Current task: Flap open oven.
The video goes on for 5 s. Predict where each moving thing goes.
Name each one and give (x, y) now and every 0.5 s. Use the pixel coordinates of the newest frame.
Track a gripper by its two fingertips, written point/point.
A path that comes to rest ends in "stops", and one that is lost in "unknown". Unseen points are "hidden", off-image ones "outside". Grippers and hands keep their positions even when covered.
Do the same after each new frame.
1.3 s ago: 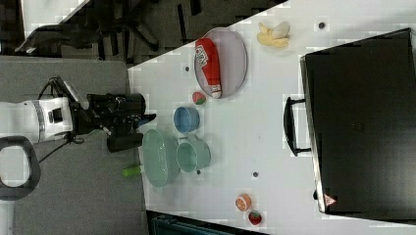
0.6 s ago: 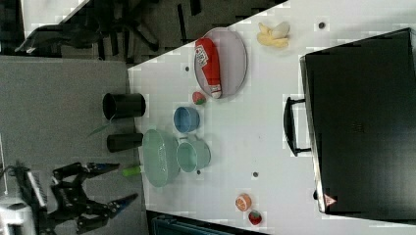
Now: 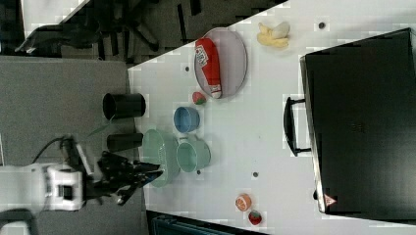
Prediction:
oven door with black handle: (306, 126) (306, 126) (306, 126) (306, 126) (305, 126) (305, 126) (302, 126) (298, 125) (296, 125) stops
black two-finger gripper: (160, 166)/(163, 172) (201, 156)/(206, 162) (239, 143)/(244, 148) (278, 138)/(283, 139) (290, 133)/(296, 132) (296, 128)/(301, 127) (295, 125)/(299, 123) (284, 124)/(288, 123) (280, 126)/(284, 126) (278, 129)/(282, 129) (277, 132)/(280, 132)

